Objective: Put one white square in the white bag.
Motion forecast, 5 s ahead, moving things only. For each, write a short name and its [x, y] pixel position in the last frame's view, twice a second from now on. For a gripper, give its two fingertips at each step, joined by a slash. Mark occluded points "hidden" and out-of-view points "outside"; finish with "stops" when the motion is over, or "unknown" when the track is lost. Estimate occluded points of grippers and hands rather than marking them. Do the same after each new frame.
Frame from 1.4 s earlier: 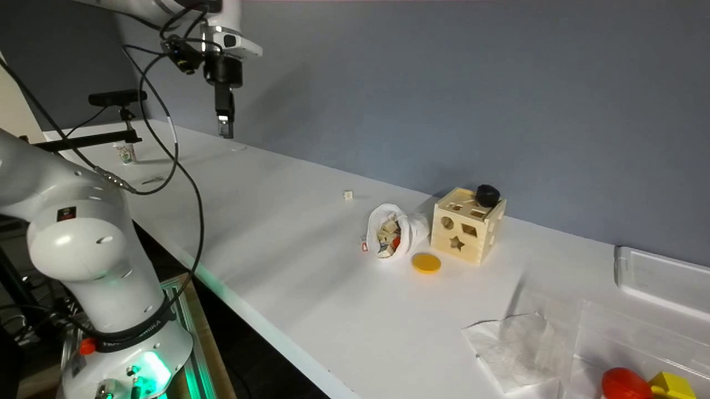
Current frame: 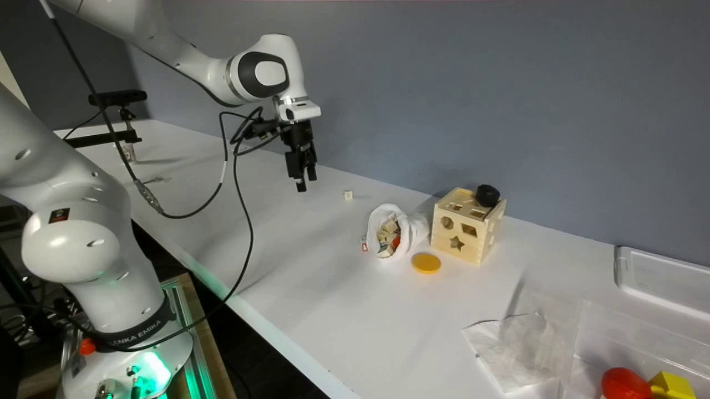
small white cube with red marking: [365, 245] [365, 245] [365, 245] [365, 245] [365, 245] [365, 245] [365, 245] [365, 245] [352, 243] [351, 239] [363, 233]
gripper: [304, 191]/[314, 181] [329, 205]/[332, 190] [340, 228]/[339, 210] [351, 242]/[350, 222] [352, 245]/[353, 226] [358, 247]/[358, 228] [362, 251]/[363, 234] [364, 250]/[365, 239] [353, 248]/[355, 242] [351, 224]/[356, 219] [367, 215]/[371, 208]

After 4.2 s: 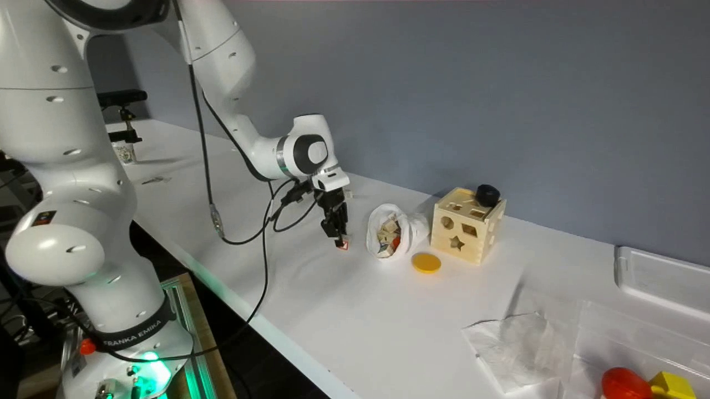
small white cube with red marking: [344, 243] [356, 237] [368, 231] [378, 227] [380, 231] [382, 234] [384, 237] hidden hidden hidden hidden
gripper: [341, 245]/[345, 239] [359, 217]/[364, 211] [371, 217]/[375, 210] [379, 230]/[382, 223] [386, 232]/[388, 224] [386, 233]/[389, 220] [374, 238]/[384, 218] [370, 229]/[385, 211] [354, 240]/[370, 222] [356, 252]/[373, 230] [357, 256]/[374, 233]

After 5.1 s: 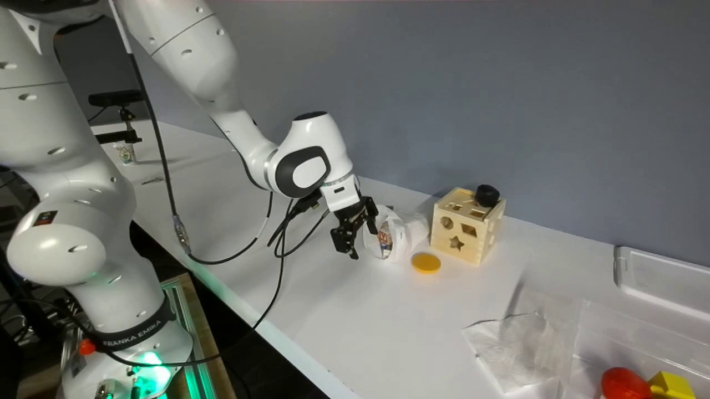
white cloth bag: [395, 232] [395, 232] [397, 232] [400, 232] [403, 224] [406, 216] [408, 209] [407, 210] [404, 215] [402, 219] [401, 229]
gripper: [356, 257]/[374, 234] [363, 262]/[380, 238] [369, 261]/[380, 243] [378, 252]/[381, 246] [380, 243]/[380, 242] [394, 212]/[394, 211] [403, 183]/[403, 182] [402, 179]/[402, 178] [399, 200]/[399, 200] [398, 210]/[398, 210] [390, 212]/[397, 199]

